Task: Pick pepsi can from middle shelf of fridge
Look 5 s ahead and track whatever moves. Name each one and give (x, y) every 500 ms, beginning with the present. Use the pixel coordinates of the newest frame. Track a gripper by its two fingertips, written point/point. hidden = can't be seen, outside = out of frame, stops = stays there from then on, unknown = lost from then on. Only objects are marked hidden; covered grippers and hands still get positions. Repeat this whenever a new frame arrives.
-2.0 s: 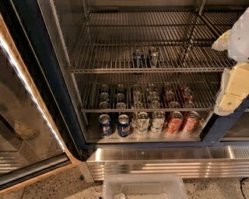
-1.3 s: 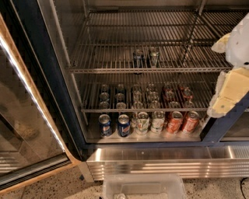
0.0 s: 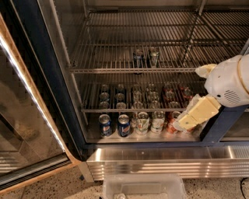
robot gripper: (176, 126)/(196, 70) (166, 129)/(195, 80) (153, 129)/(191, 89) (150, 128)/(183, 94) (146, 126)/(181, 95) (138, 121)/(177, 97) (133, 114)/(172, 96) (132, 112)/(171, 94) (129, 107)/(168, 90) (124, 100)/(162, 83) (121, 95)/(160, 79)

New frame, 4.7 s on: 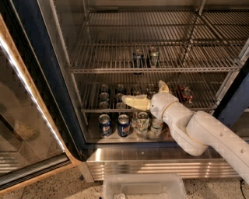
robot gripper: (123, 98)/(161, 82) (120, 93)/(159, 78) (119, 88)/(158, 74) (119, 84)/(157, 71) (119, 80)/(156, 68) (118, 76)/(155, 64) (118, 74)/(154, 61) (118, 72)/(153, 59) (118, 70)/(152, 58) (118, 69)/(151, 57) (117, 68)/(150, 57)

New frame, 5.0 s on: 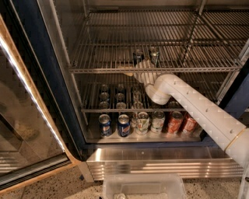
blue Pepsi can: (138, 61) (138, 61) (138, 61) (138, 61) (137, 61) (134, 61) stops
robot gripper: (117, 68)/(150, 57) (117, 68)/(149, 57) (116, 68)/(148, 56) (116, 67)/(147, 56) (118, 64)/(143, 56) (120, 62)/(139, 56) (120, 62)/(143, 56) (118, 64)/(152, 57) (120, 65)/(155, 58) (124, 63)/(154, 58) (121, 64)/(154, 59)

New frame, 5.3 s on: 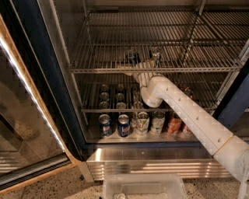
robot gripper: (117, 66)/(155, 59) (116, 66)/(154, 59) (119, 63)/(149, 58) (120, 61)/(146, 58) (118, 61)/(146, 59) (122, 59)/(143, 58) (126, 58)/(139, 57) (126, 57)/(139, 56) (126, 57)/(140, 57) stops

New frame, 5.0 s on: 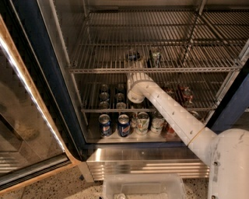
blue Pepsi can: (133, 59) (133, 59) (133, 59) (135, 62) (136, 64) (137, 67) (138, 71) (139, 73) (141, 80) (143, 85) (146, 87)
robot gripper: (126, 58)/(141, 58) (126, 58)/(141, 58) (126, 58)/(140, 58) (128, 61)/(142, 60) (128, 63)/(143, 63) (129, 67)/(145, 67) (130, 71)/(146, 71) (130, 73)/(147, 73) (132, 78)/(150, 79) (134, 83)/(153, 84) (136, 84)/(155, 86)

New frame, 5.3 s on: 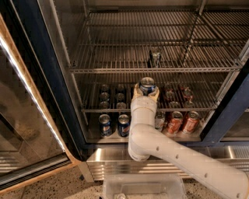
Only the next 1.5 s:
blue Pepsi can: (147, 88) (150, 92) (154, 96) (156, 98)
robot gripper: (137, 86)/(157, 88) (141, 89)/(160, 93) (143, 94)/(164, 98) (145, 96)/(167, 100)

